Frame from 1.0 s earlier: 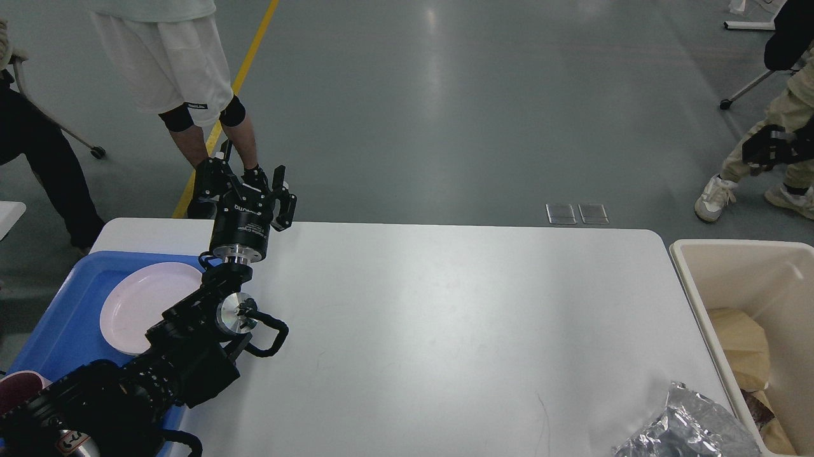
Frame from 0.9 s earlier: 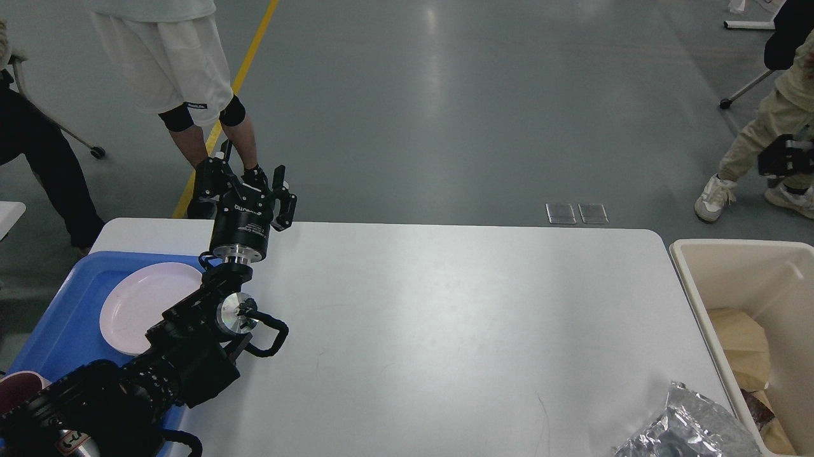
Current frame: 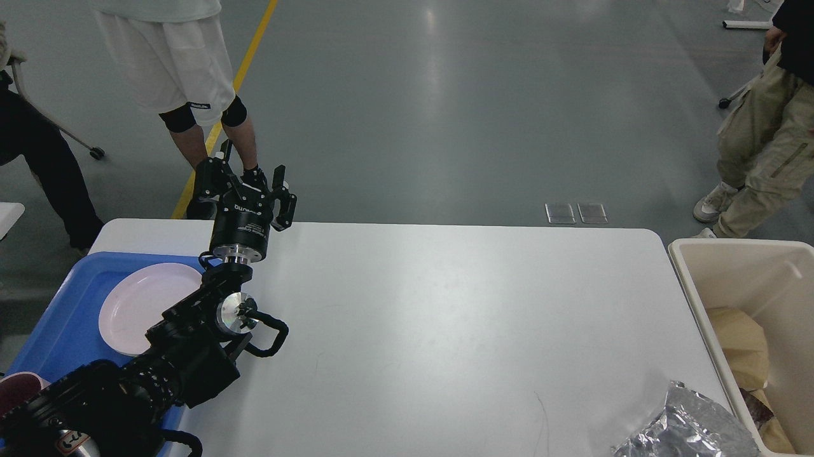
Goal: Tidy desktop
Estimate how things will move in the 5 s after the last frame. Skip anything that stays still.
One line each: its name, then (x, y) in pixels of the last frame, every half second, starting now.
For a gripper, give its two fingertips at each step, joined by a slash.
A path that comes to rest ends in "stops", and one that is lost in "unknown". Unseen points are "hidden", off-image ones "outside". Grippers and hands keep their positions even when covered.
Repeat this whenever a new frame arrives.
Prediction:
crumpled silver plastic bag: (687, 438) (687, 438) (687, 438) (688, 438) (688, 438) (689, 438) (707, 330) (733, 197) (760, 189) (773, 244) (769, 279)
robot's right gripper: (808, 401)/outside (746, 434)/outside (709, 440)/outside (722, 448)/outside outside outside (787, 379)/(787, 379) outside outside outside outside

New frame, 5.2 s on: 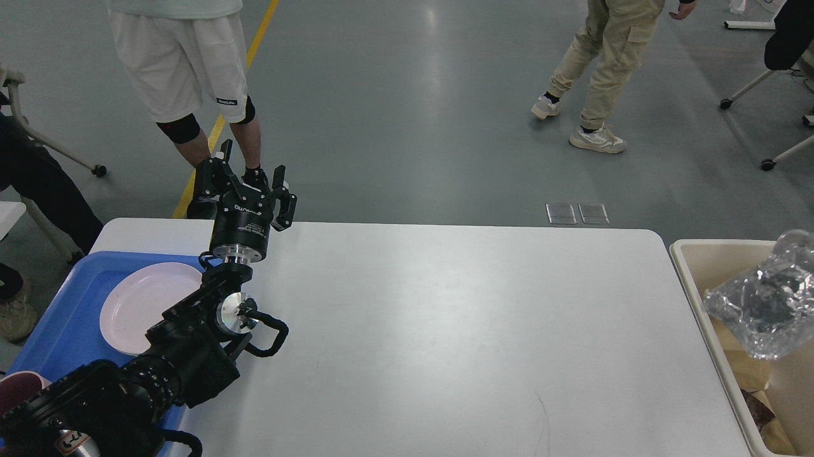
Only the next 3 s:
crumpled silver plastic bag: (768, 298) (738, 327) (731, 317) (734, 318) (730, 315) hidden hidden
robot's right gripper: outside outside (790, 207)/outside (644, 102)/(686, 127) (612, 68)/(621, 114) (580, 103)/(564, 150) unknown

